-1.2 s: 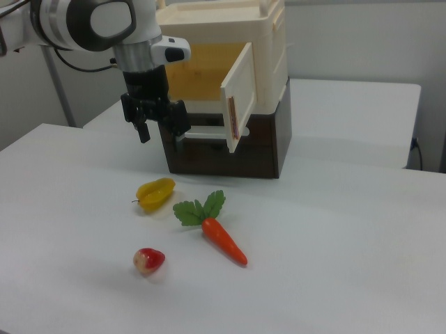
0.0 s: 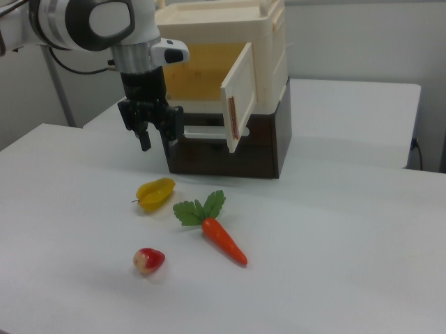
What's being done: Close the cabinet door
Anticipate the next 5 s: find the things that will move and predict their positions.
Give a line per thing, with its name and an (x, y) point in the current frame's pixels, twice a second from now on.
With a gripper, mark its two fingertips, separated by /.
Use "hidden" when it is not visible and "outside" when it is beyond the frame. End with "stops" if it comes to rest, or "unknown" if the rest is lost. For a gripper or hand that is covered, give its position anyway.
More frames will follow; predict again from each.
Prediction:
cream cabinet door: (238, 95) (238, 95) (238, 95) (238, 95) (227, 94) (220, 90) (214, 85) (207, 80) (207, 77) stops
gripper: (172, 155)/(149, 150) (167, 156)/(167, 156) (207, 149)/(207, 149) (251, 127)/(251, 127) (260, 114)/(259, 114) (227, 112)/(226, 113) (191, 104)/(191, 104) (167, 85)/(166, 86) (163, 73)/(162, 73) (164, 68)/(163, 68) (161, 77)/(161, 77)

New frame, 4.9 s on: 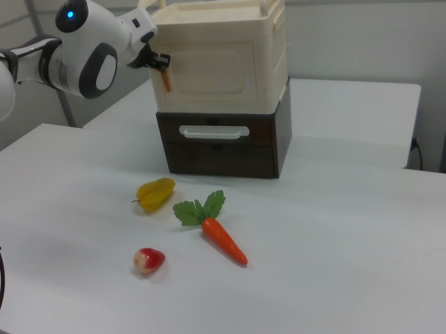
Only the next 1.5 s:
gripper: (164, 68)/(163, 68) (158, 100)/(157, 100) (176, 151)/(163, 145) (179, 163)/(152, 153)

